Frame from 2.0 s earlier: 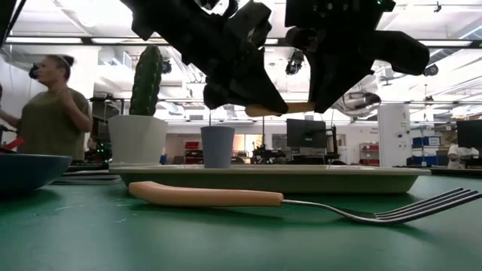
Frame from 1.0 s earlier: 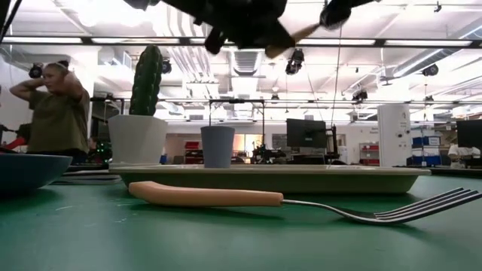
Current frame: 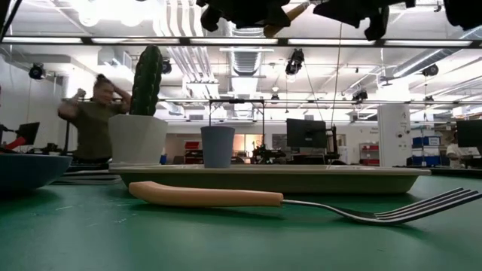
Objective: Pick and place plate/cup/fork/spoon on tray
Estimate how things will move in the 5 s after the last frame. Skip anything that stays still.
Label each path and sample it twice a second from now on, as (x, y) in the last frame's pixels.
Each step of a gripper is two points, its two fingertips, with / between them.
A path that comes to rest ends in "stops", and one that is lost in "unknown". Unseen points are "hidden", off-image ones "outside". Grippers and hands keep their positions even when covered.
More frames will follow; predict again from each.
spoon with yellow-orange handle: (301, 9) (297, 8) (295, 10) (297, 24) (300, 51) (284, 107) (260, 153) hidden hidden hidden hidden
robot's left gripper: (284, 22)/(285, 22) (285, 20)/(286, 20) (284, 23)/(287, 22) (281, 22)/(291, 19) (246, 5)/(254, 3) (204, 7)/(210, 1) outside outside outside stops
robot's right gripper: outside/(311, 11) (291, 2)/(300, 14) outside (297, 5)/(298, 6) (293, 41)/(293, 42) (278, 116)/(277, 116) (259, 164)/(258, 163) (257, 175)/(255, 174) (263, 158)/(262, 158) (261, 160)/(261, 159) (264, 181)/(263, 180)

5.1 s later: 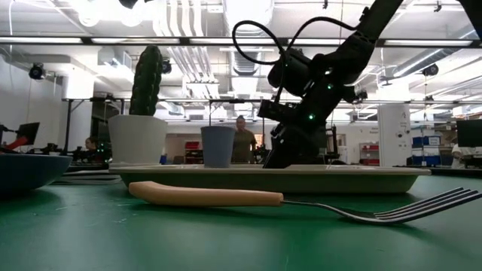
spoon with yellow-orange handle: hidden (255, 157) (259, 151) (265, 160) hidden hidden hidden hidden hidden hidden hidden
fork with peach handle: (303, 202) (303, 202) (303, 202) (303, 202) (303, 202) (303, 202) (303, 202) (303, 202) (303, 202) (286, 201) (262, 199)
robot's left gripper: outside outside outside outside outside outside (245, 12)/outside (238, 94)/(232, 71) (241, 169)/(239, 165) (207, 206)/(204, 209) (197, 149)/(193, 146)
robot's right gripper: (262, 184)/(262, 182) (259, 153)/(259, 153) (269, 154)/(269, 154) (275, 168)/(275, 165) (277, 150)/(276, 147) (310, 59)/(308, 65) (336, 45)/(332, 48) (339, 49)/(334, 52) stops

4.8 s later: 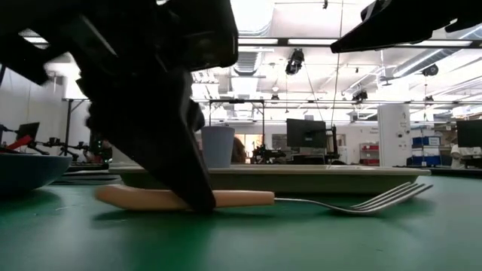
fork with peach handle: (262, 199) hidden (222, 0) (248, 8) (264, 13) (266, 16) (298, 30) (349, 53) (355, 66) (347, 62) (349, 60)
robot's left gripper: (195, 206)/(192, 206) (237, 7)/(236, 2) outside (262, 10)/(267, 9) (265, 13)/(269, 12) (262, 14)/(271, 12) (266, 12)/(276, 9) outside outside (326, 6)/outside (330, 4)/(332, 2)
robot's right gripper: (337, 47)/(333, 49) (333, 49)/(331, 49) (326, 10)/(325, 14) (314, 4)/(314, 14) outside/(280, 1) outside outside (335, 43)/(335, 44) (341, 64)/(341, 64) (333, 60)/(333, 61) (334, 58)/(333, 59)

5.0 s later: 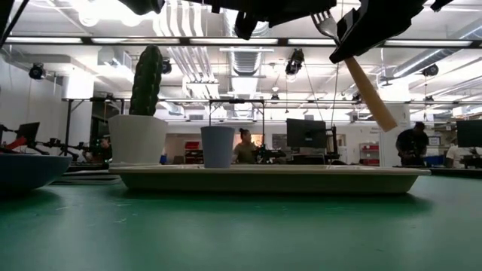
fork with peach handle: (349, 60) (312, 63) (294, 59) (291, 60) (294, 59) (301, 69) (313, 89) (304, 128) (290, 158) hidden hidden
robot's left gripper: (330, 4)/(332, 2) (284, 15)/(284, 15) (265, 17)/(265, 17) (265, 18)/(265, 18) (264, 19)/(265, 19) (253, 7)/(271, 3) outside (187, 1)/outside outside stops
robot's right gripper: (334, 58)/(333, 59) (319, 36)/(315, 41) (307, 55)/(306, 56) (288, 78)/(290, 75) (290, 70)/(290, 70) (302, 85)/(302, 85) (318, 93)/(318, 93) (306, 131)/(305, 131) (288, 164)/(288, 164) (282, 175)/(281, 174) (281, 174)/(281, 173)

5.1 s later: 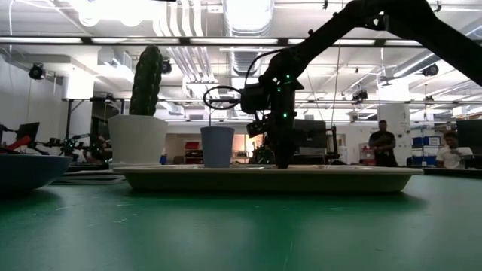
dark blue plate: (6, 172) (6, 172) (6, 172) (6, 172) (6, 172) (6, 172) (6, 172) (6, 172) (6, 172) (6, 172) (9, 162)
robot's left gripper: outside outside outside (189, 1)/outside outside outside outside outside outside outside outside
robot's right gripper: (281, 174)/(281, 173) (281, 174)/(281, 173) (288, 154)/(287, 154) (276, 82)/(274, 88) (309, 65)/(304, 70) (337, 35)/(331, 39) (347, 43)/(341, 47) (346, 49)/(340, 53) (338, 54)/(332, 58) (333, 59)/(328, 62) (333, 59)/(328, 63)

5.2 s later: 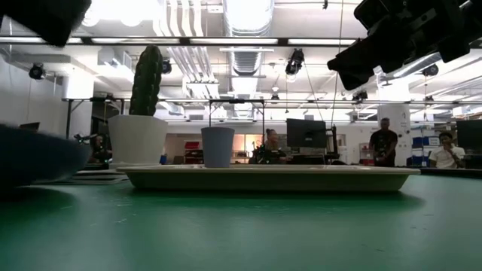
dark blue plate: (11, 157) (17, 84) (117, 32) (224, 56) (239, 124) (240, 141) (243, 144) (248, 151) (250, 160) stops
robot's left gripper: outside outside outside (220, 14)/(220, 14) (246, 112)/(246, 112) (253, 125)/(253, 125) (258, 128)/(258, 128) (261, 125)/(264, 124) (263, 73)/(267, 67) outside outside
robot's right gripper: (333, 59)/(329, 63) (333, 59)/(328, 63) (333, 60)/(328, 63) (331, 61)/(327, 64) (343, 54)/(338, 58) (345, 45)/(340, 49) (345, 44)/(340, 49) (345, 45)/(340, 49) (322, 82)/(321, 85) (257, 127)/(257, 127) (251, 169)/(251, 169)

